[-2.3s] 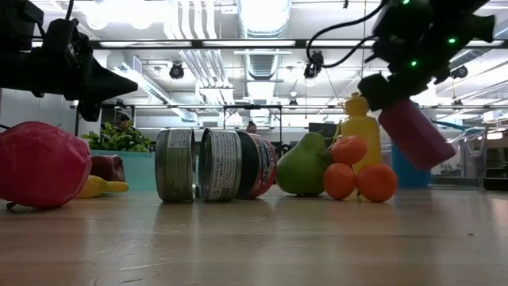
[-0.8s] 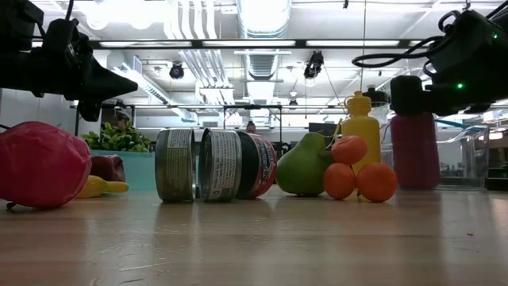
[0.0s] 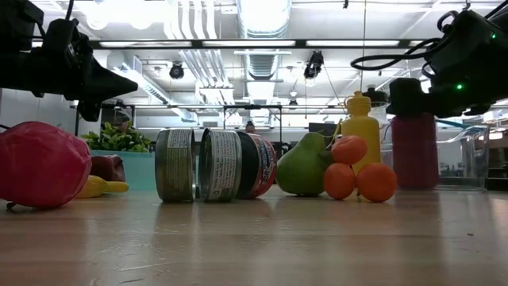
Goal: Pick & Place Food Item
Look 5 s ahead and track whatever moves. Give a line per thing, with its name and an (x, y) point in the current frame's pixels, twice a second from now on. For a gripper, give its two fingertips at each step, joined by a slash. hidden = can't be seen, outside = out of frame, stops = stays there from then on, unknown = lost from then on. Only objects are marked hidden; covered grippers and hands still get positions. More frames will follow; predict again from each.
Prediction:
robot's right gripper: (387, 111)/(411, 110) (382, 102)/(408, 101) (387, 90)/(412, 90) (387, 49)/(411, 54) outside/(372, 2) outside outside/(329, 3) (354, 80)/(376, 91) (340, 114)/(358, 122) (340, 153)/(359, 158) (340, 166)/(355, 169)

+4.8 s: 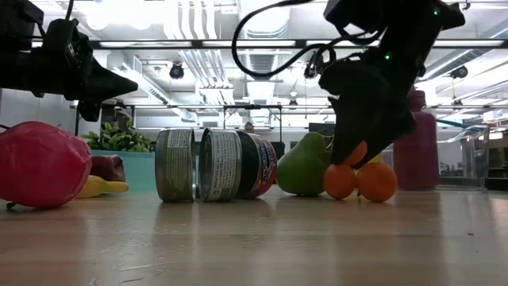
cluster of oranges: (359, 171) (360, 170) (355, 153) (387, 38) hidden hidden hidden hidden hidden hidden hidden
robot's right gripper: (336, 163)/(354, 168) (342, 165)/(353, 168) (342, 142)/(352, 148) (369, 29)/(375, 52) outside outside outside outside outside outside outside

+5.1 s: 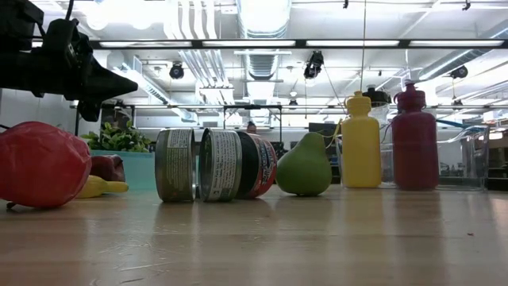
green pear: (304, 167) (304, 167) (304, 167) (304, 167) (304, 167) (303, 167) (300, 166) (300, 166) (299, 163) (316, 138) (361, 85)
robot's right gripper: outside (305, 38)/(335, 62) (290, 97)/(328, 114) (293, 115)/(333, 131) (289, 130)/(331, 146) (286, 147)/(328, 162) (283, 153)/(326, 169) (287, 154)/(322, 167) (287, 154)/(322, 167) (285, 130)/(318, 144) (295, 32)/(319, 58)

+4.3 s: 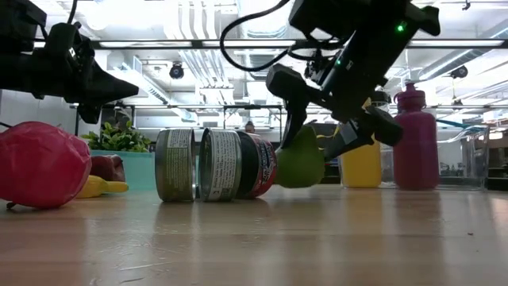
green pear: (298, 159) (343, 106) (388, 53) (433, 0) hidden hidden hidden hidden hidden hidden hidden
robot's right gripper: (286, 147)/(320, 160) (287, 79)/(315, 97) outside/(341, 6) outside outside outside outside outside outside outside outside

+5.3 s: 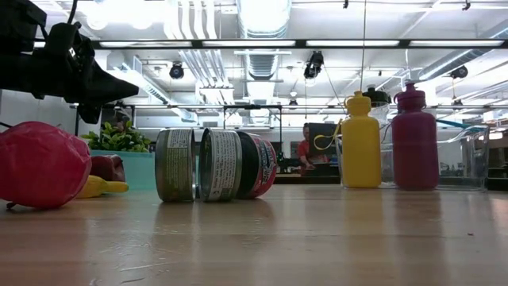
robot's right gripper: outside outside outside outside/(300, 26) (234, 78)/(251, 100) (230, 144)/(251, 153) (230, 177)/(252, 182) (233, 180)/(254, 185) (234, 181)/(254, 185) (233, 180)/(253, 184) (236, 180)/(250, 183)

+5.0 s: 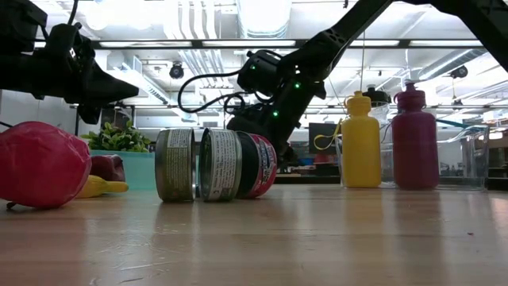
bunch of dark grapes: hidden hidden hidden (227, 154) (228, 124) (234, 59) hidden hidden hidden hidden hidden
robot's right gripper: (236, 180)/(250, 183) (238, 180)/(246, 181) (237, 168)/(242, 170) (234, 141)/(239, 143) (233, 107)/(237, 110) (240, 45)/(243, 51) outside outside outside outside outside

